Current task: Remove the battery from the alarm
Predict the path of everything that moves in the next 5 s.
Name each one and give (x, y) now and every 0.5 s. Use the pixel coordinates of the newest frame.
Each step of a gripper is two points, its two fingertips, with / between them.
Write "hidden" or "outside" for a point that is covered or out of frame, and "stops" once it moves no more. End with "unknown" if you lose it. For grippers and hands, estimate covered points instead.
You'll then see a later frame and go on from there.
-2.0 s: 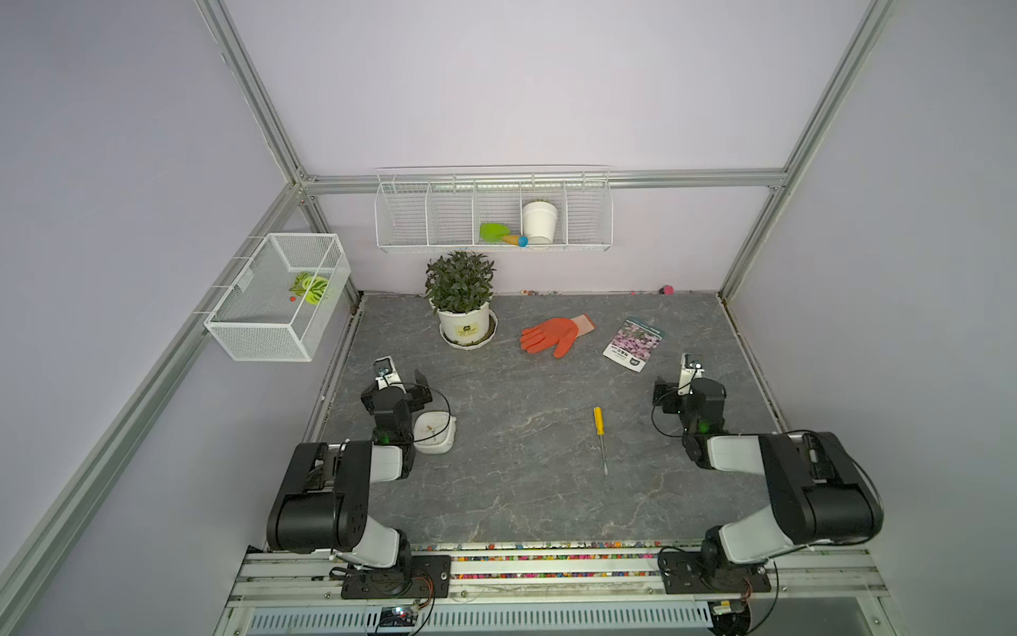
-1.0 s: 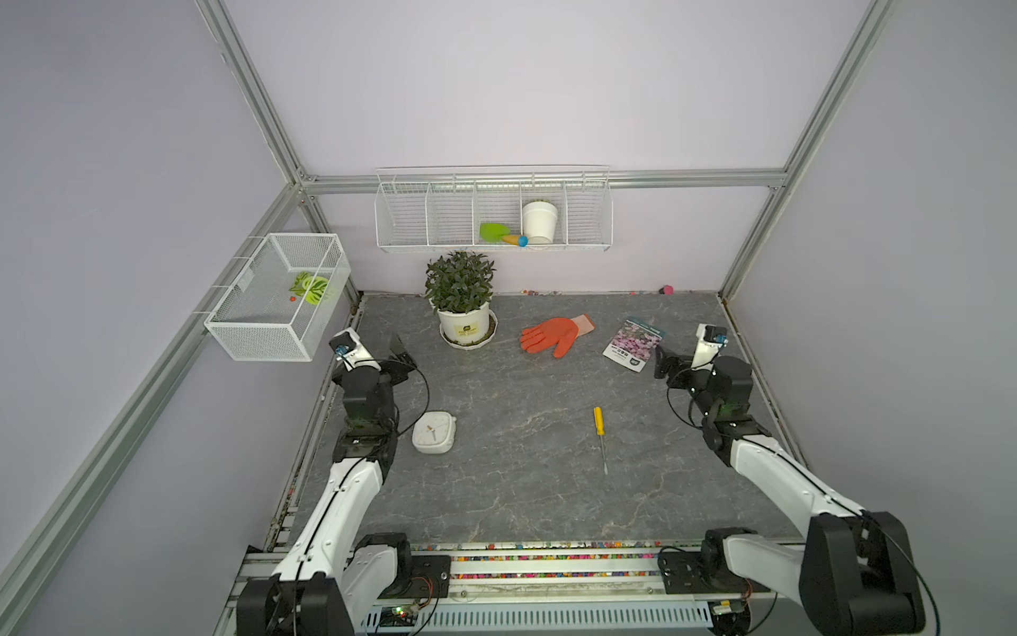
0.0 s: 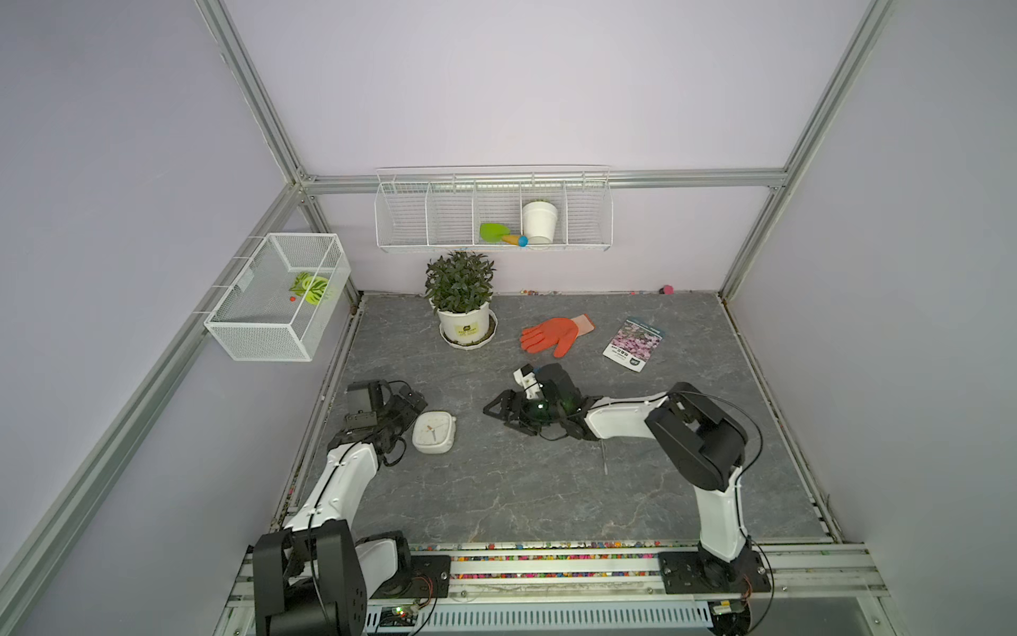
white alarm clock: (434, 431) (434, 431) (434, 431) (435, 428) (449, 425) (506, 401) (535, 401) (536, 412) (533, 412) (532, 408) (530, 374)
left gripper: (416, 396)/(424, 407) (427, 409)/(434, 418) (427, 409)/(434, 420) (429, 406)/(434, 417) (427, 398)/(434, 409) (445, 373)/(439, 396) (485, 370)/(474, 405) (519, 384)/(510, 421) (529, 394)/(517, 423) (532, 395)/(518, 421) (527, 365)/(518, 380)
right gripper: (483, 410)/(512, 426) (447, 420)/(475, 436) (437, 415)/(462, 432) (434, 418)/(457, 431) (448, 417)/(466, 428) (505, 401)/(522, 414) (537, 397)/(544, 416) (540, 402)/(538, 425) (535, 401)/(533, 427) (536, 394)/(532, 431) (555, 376)/(536, 421)

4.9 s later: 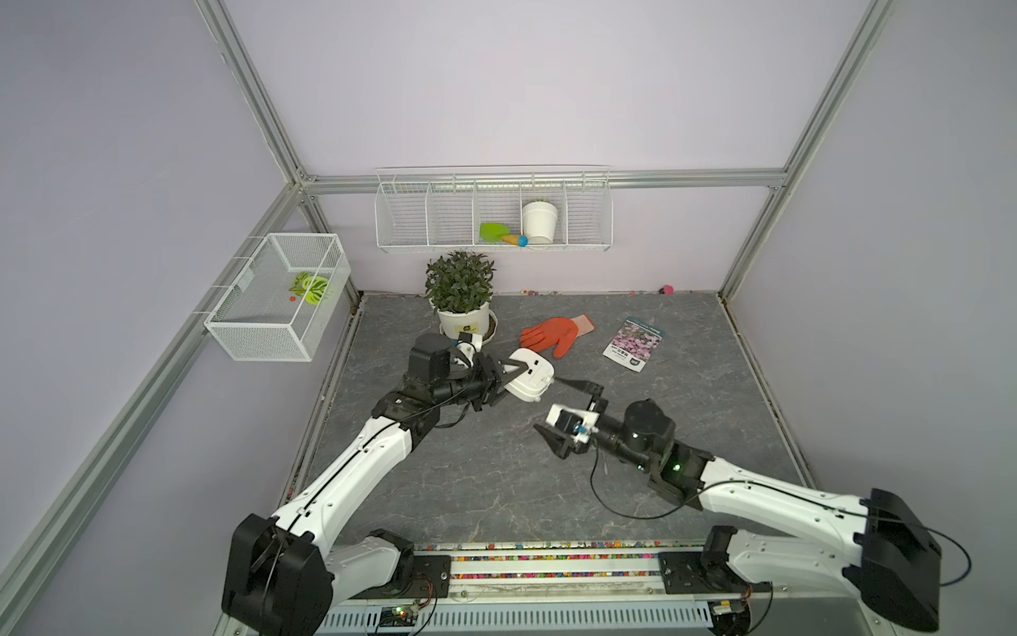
white alarm clock: (529, 375) (533, 366) (536, 363) (542, 360) (556, 365) (556, 376) (553, 383) (552, 399) (550, 414) stops
white battery cover: (542, 377) (544, 369) (547, 366) (553, 363) (569, 366) (569, 375) (566, 381) (564, 398) (563, 414) stops
left gripper: (526, 366)/(516, 380) (534, 361)/(525, 378) (538, 358)/(530, 376) (539, 355)/(530, 373) (514, 367)/(514, 381) (533, 376)/(529, 389) (551, 379)/(542, 392) (551, 395)/(542, 407) (551, 410)/(542, 421) stops
right gripper: (555, 378)/(534, 426) (555, 363)/(553, 387) (551, 354)/(557, 376) (552, 351)/(560, 374) (567, 357)/(574, 376) (566, 366)/(575, 384) (563, 372)/(572, 389) (568, 389)/(576, 404) (573, 406)/(580, 419) stops

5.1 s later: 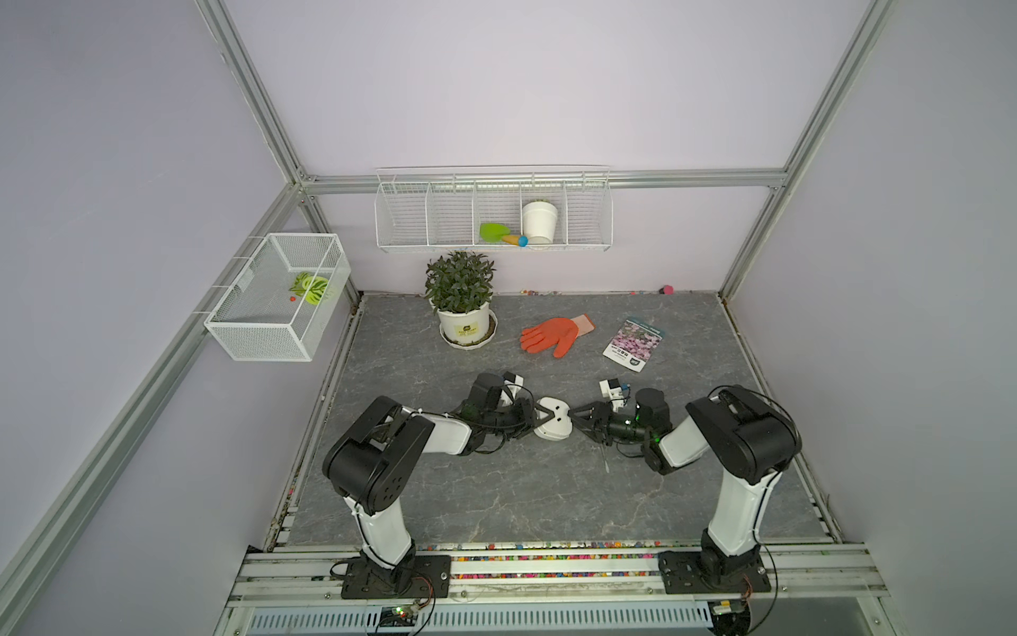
white battery cover: (564, 418) (564, 417) (564, 417) (564, 417) (563, 417) (563, 417) (563, 415) (588, 416) (581, 418) (580, 418) hidden
left gripper: (555, 413)/(543, 425) (555, 413)/(543, 425) (555, 413)/(543, 425) (554, 413)/(543, 424) (553, 412)/(543, 423) (553, 412)/(543, 423) (553, 412)/(542, 423) (556, 413)/(545, 424) (532, 404)/(530, 414) (532, 424)/(533, 432) (527, 429)/(530, 437)
right gripper: (567, 412)/(574, 423) (566, 409)/(572, 420) (566, 409)/(572, 420) (565, 409)/(572, 420) (564, 410)/(572, 420) (564, 410)/(572, 420) (564, 407)/(572, 418) (585, 406)/(590, 415) (592, 405)/(599, 415) (557, 396)/(567, 404) (542, 400)/(553, 408)

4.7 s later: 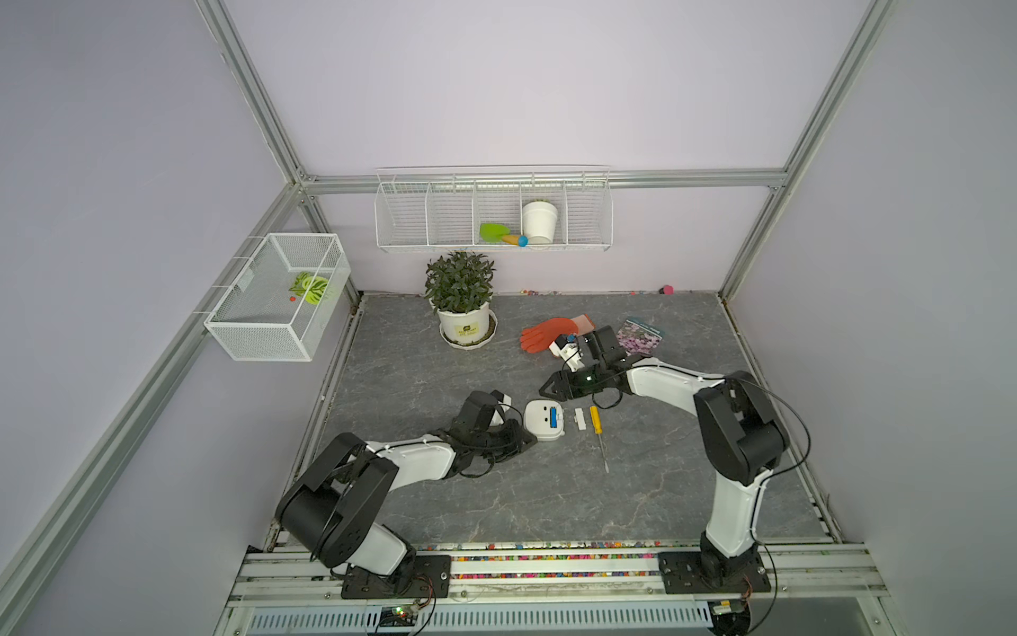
yellow-handled screwdriver: (599, 436) (599, 436) (599, 436) (599, 436) (605, 434) (618, 410) (628, 391) (610, 387) (598, 386) (606, 397) (600, 399)
left gripper: (532, 434)/(536, 442) (523, 424)/(526, 433) (515, 415)/(517, 426) (516, 404)/(511, 421) (520, 396)/(513, 418) (563, 404)/(553, 426) (610, 401)/(621, 412) (605, 402)/(608, 410) (601, 405)/(598, 412) (601, 419)/(602, 427) (574, 411)/(568, 427)
right gripper: (539, 391)/(551, 399) (544, 408)/(555, 415) (557, 418)/(566, 425) (585, 409)/(597, 419) (593, 417)/(607, 420) (610, 397)/(621, 401) (623, 378)/(632, 385) (631, 371)/(631, 381) (628, 369)/(622, 382) (591, 385)/(593, 396) (584, 388)/(591, 399)

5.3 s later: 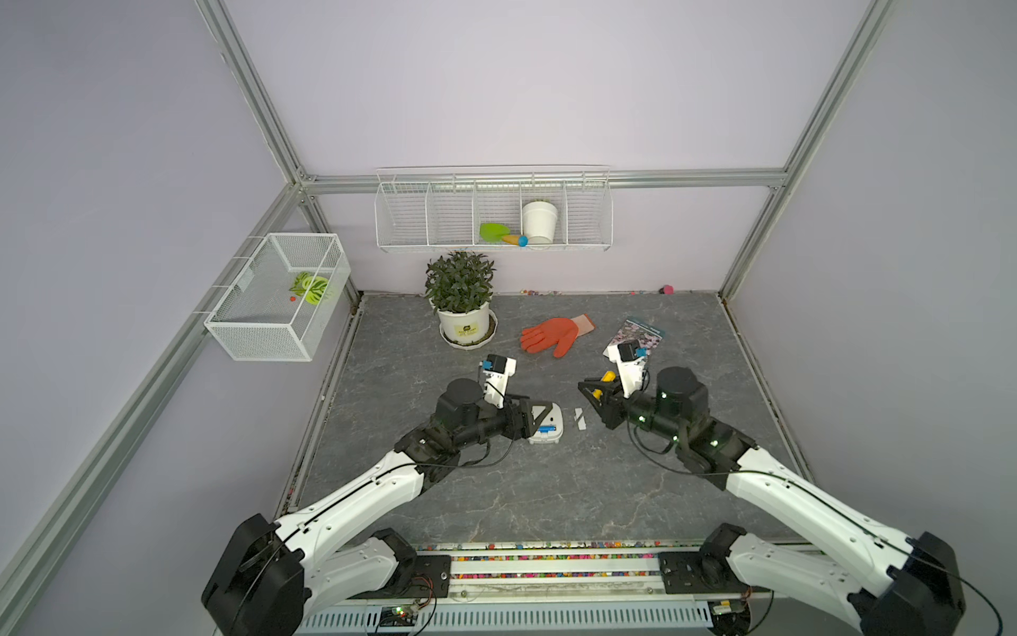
blue battery: (543, 429) (543, 429) (543, 429) (543, 429) (543, 429) (544, 430) (548, 432) (549, 433) (554, 434) (561, 434) (564, 433)
yellow-handled screwdriver: (596, 399) (578, 402) (568, 405) (562, 407) (562, 405) (573, 404) (580, 408) (582, 409) (587, 410) stops
left gripper: (553, 404)/(540, 426) (539, 412)/(539, 426) (537, 413)/(537, 428) (534, 415)/(534, 432) (534, 413)/(534, 431) (534, 414)/(534, 431) (537, 415)/(535, 432) (537, 417)/(538, 434) (543, 418)/(546, 435) (553, 418)/(559, 435) (553, 419)/(558, 437)
right gripper: (580, 385)/(590, 399) (570, 393)/(578, 401) (562, 394)/(571, 403) (558, 397)/(567, 405) (559, 396)/(567, 404) (570, 395)/(576, 408) (574, 400)/(581, 411) (577, 401)/(582, 413) (582, 402)/(587, 413) stops

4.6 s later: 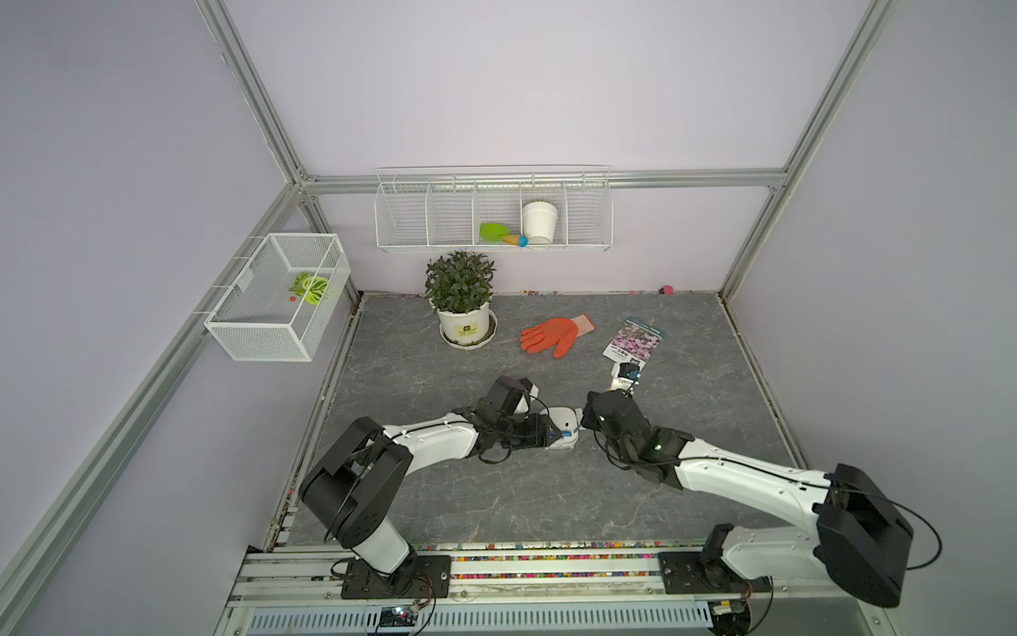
blue battery: (563, 434) (565, 433) (564, 432) (562, 432) (561, 431) (558, 429) (563, 429) (600, 455) (624, 495) (637, 529) (642, 544)
yellow-handled screwdriver: (594, 409) (591, 408) (589, 406) (589, 405) (593, 405) (593, 403) (604, 400) (644, 401) (647, 418) stops
left gripper: (555, 418)/(561, 436) (552, 419)/(558, 437) (550, 420)/(555, 437) (547, 419)/(551, 437) (545, 418)/(550, 434) (546, 417)/(551, 433) (548, 416)/(552, 432) (550, 415)/(553, 431) (549, 415)/(552, 431) (549, 412)/(554, 428) (544, 402)/(546, 420)
right gripper: (588, 401)/(594, 412) (585, 400)/(591, 411) (582, 398)/(589, 409) (582, 397)/(589, 409) (585, 397)/(591, 409) (585, 392)/(592, 405) (595, 387)/(603, 401) (633, 391)/(644, 400) (638, 408)/(652, 410) (630, 418)/(652, 419) (625, 412)/(653, 415)

